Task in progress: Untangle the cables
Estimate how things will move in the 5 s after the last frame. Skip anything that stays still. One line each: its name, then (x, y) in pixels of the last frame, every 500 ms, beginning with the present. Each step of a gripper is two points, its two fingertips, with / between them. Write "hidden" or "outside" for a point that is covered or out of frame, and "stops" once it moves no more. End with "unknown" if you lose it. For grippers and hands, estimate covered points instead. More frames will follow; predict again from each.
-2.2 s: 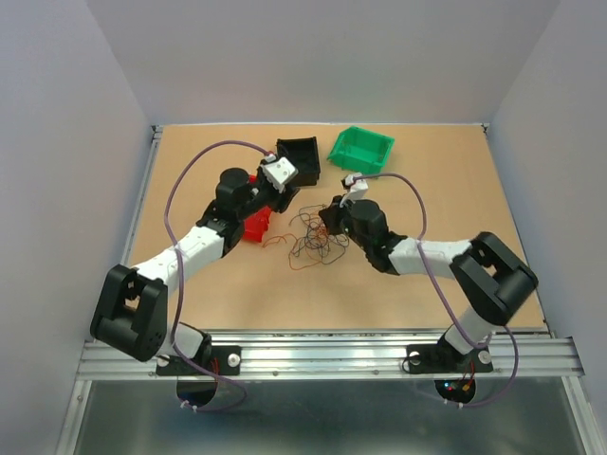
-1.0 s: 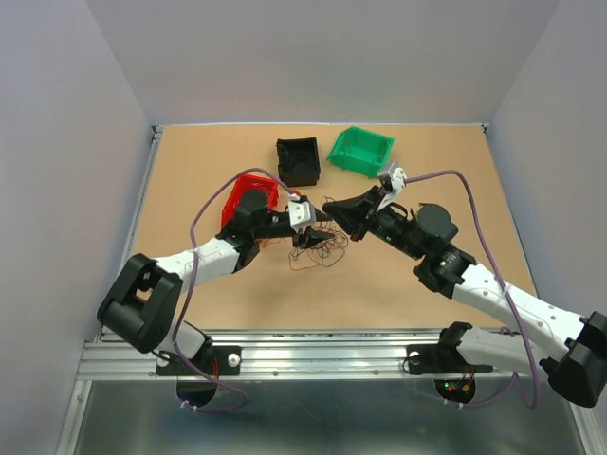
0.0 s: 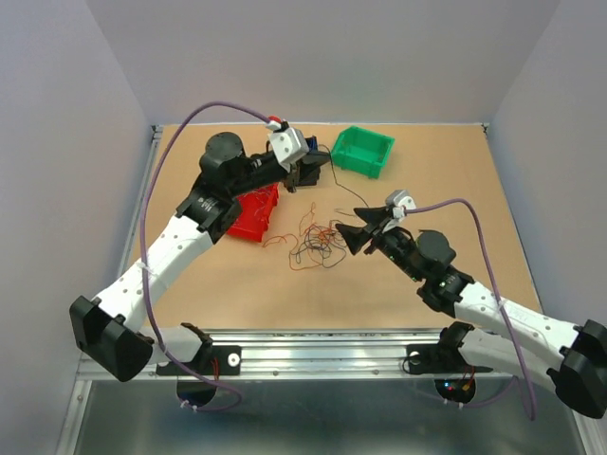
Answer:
thin blue cable: (332, 175) (287, 137) (249, 199) (249, 205) (249, 209) (249, 209) (249, 209) (249, 209) (249, 209) hidden hidden
long orange cable: (317, 231) (317, 231) (317, 231) (317, 231) (317, 231) (317, 232) (318, 234) (322, 230) (327, 215) (326, 214) (322, 216)
robot's left gripper: (331, 157)/(331, 157) (303, 124)/(303, 124) (261, 179)/(261, 179) (259, 198)/(259, 198) (255, 203)/(255, 203) (246, 191)/(254, 196) (237, 190)/(248, 198) (263, 192)/(274, 203) (305, 175)/(315, 190) (307, 187)/(316, 207) (333, 198)/(337, 215)
robot's right gripper: (334, 224)/(350, 210) (317, 228)/(335, 211) (320, 221)/(340, 206) (321, 220)/(341, 206) (324, 222)/(344, 207) (310, 219)/(330, 208) (319, 229)/(337, 223) (333, 218)/(333, 218) (334, 184)/(334, 184) (322, 185)/(322, 185) (311, 185)/(311, 185)

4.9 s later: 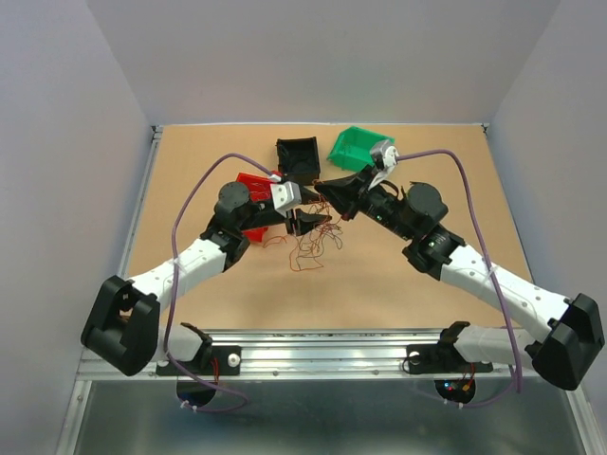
long orange cable: (322, 217) (322, 210) (369, 154) (372, 108) (381, 119) (395, 143) (401, 183) (380, 209) (370, 198) (365, 197) (346, 180)
tangle of black and orange cables: (310, 244) (307, 242) (314, 246) (318, 247) (321, 247) (323, 247) (325, 246) (325, 246) (325, 246) (323, 246) (314, 246)
robot's left gripper: (327, 198)/(332, 216) (346, 190)/(347, 194) (338, 209)/(341, 218) (336, 201)/(341, 210) (328, 207)/(334, 215) (321, 201)/(327, 207) (310, 174)/(313, 178) (337, 201)/(342, 216) (372, 198)/(375, 208) (373, 188)/(373, 188) (366, 124)/(366, 124)
robot's right gripper: (314, 185)/(314, 185) (314, 171)/(314, 171) (404, 85)/(404, 85) (390, 19)/(390, 19) outside outside (427, 119)/(427, 119) (395, 150)/(395, 150) (373, 108)/(373, 108) (384, 147)/(392, 146) (332, 222)/(349, 209)

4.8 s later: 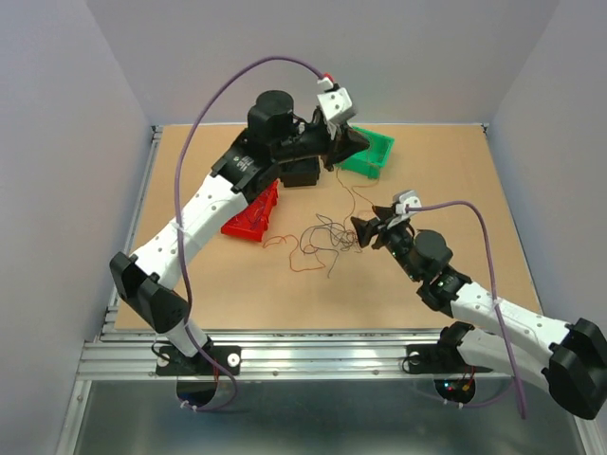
long orange cable: (352, 191) (338, 164) (286, 154) (257, 167) (310, 179) (316, 210) (322, 208) (335, 207) (340, 201) (347, 202) (339, 187)
tangle of black and orange cables: (319, 245) (308, 248) (302, 250) (300, 252) (307, 250) stops
robot's left gripper: (370, 144)/(370, 144) (361, 109)/(361, 109) (300, 38)/(300, 38) (265, 46)/(265, 46) (322, 132)/(322, 132) (338, 156)/(338, 156) (337, 160)/(337, 160) (325, 140)/(325, 140) (302, 130)/(302, 130) (315, 150)/(315, 150) (301, 156)/(306, 158)
robot's right gripper: (349, 216)/(368, 207) (309, 221)/(321, 208) (301, 224)/(305, 221) (311, 231)/(328, 210) (336, 216)/(354, 181) (300, 205)/(317, 176) (294, 199)/(297, 193) (312, 209)/(312, 209) (322, 206)/(322, 206) (333, 203)/(333, 203) (333, 164)/(333, 164)

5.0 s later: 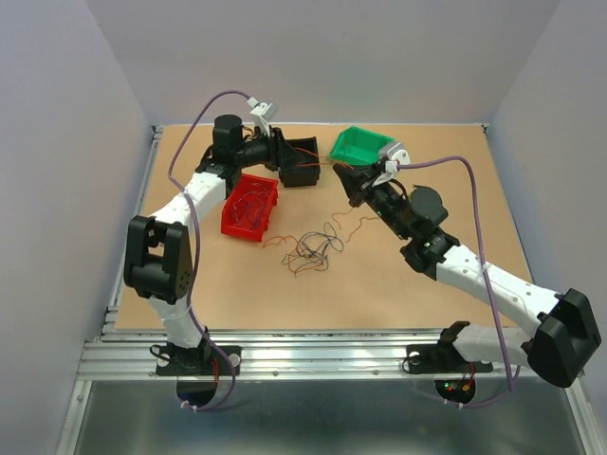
long orange cable: (339, 187) (339, 171) (339, 153) (343, 134) (347, 128) (342, 106) (351, 102) (351, 141) (356, 150) stops
robot's left gripper: (301, 156)/(306, 158) (290, 143)/(298, 147) (284, 134)/(297, 144) (276, 132)/(292, 142) (273, 132)/(290, 141) (273, 136)/(290, 145) (274, 136)/(290, 145) (274, 136)/(290, 145) (277, 142)/(292, 150) stops
robot's right gripper: (333, 164)/(333, 164) (336, 148)/(336, 148) (324, 141)/(324, 141) (339, 126)/(339, 126) (349, 105)/(349, 105) (346, 80)/(346, 80) (356, 76)/(356, 76) (357, 127)/(357, 127) (368, 143)/(368, 143) (370, 143)/(370, 143) (374, 143)/(374, 143)

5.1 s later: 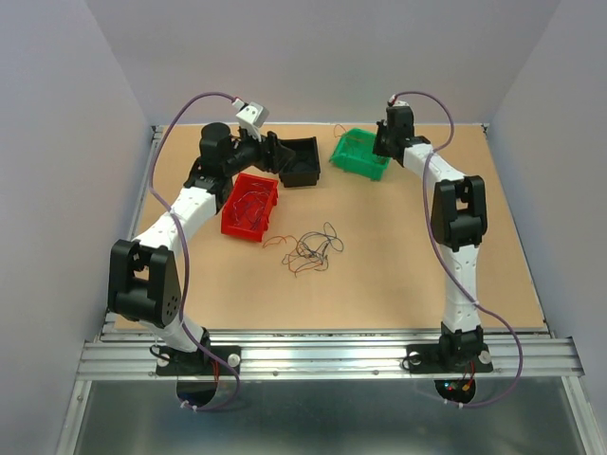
green plastic bin: (363, 155) (368, 161) (374, 174) (381, 188) stops
long orange cable: (358, 145) (363, 152) (374, 167) (379, 186) stops
robot's right gripper: (377, 149)/(377, 149) (377, 168)/(377, 168) (380, 184)/(380, 184) (382, 183)/(389, 182) (375, 175)/(395, 174) (377, 160)/(396, 157) (382, 156)/(399, 153) (386, 150)/(386, 150) (372, 150)/(386, 146) (378, 150)/(394, 146) (385, 157)/(394, 154)

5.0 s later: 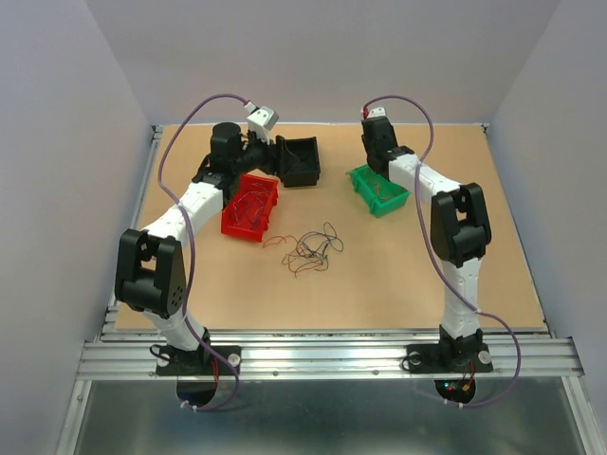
tangle of black and orange cables: (309, 249) (309, 249) (309, 249) (309, 249) (309, 249) (309, 249) (309, 249) (309, 249) (314, 245) (319, 240) (314, 238)
robot's left gripper: (284, 151)/(299, 159) (284, 151)/(299, 159) (285, 150)/(300, 159) (286, 151)/(300, 160) (289, 152)/(304, 161) (291, 157)/(306, 168) (313, 225)/(318, 245) (317, 244)/(318, 263) (323, 255)/(323, 255) (331, 231)/(331, 231) (325, 225)/(325, 225)
robot's right gripper: (385, 157)/(394, 154) (389, 156)/(389, 156) (377, 154)/(377, 154) (379, 180)/(379, 180) (374, 193)/(378, 193) (373, 167)/(390, 166) (370, 197)/(390, 196) (380, 199)/(402, 197) (383, 204)/(403, 203) (359, 214)/(381, 204) (341, 237)/(351, 218)

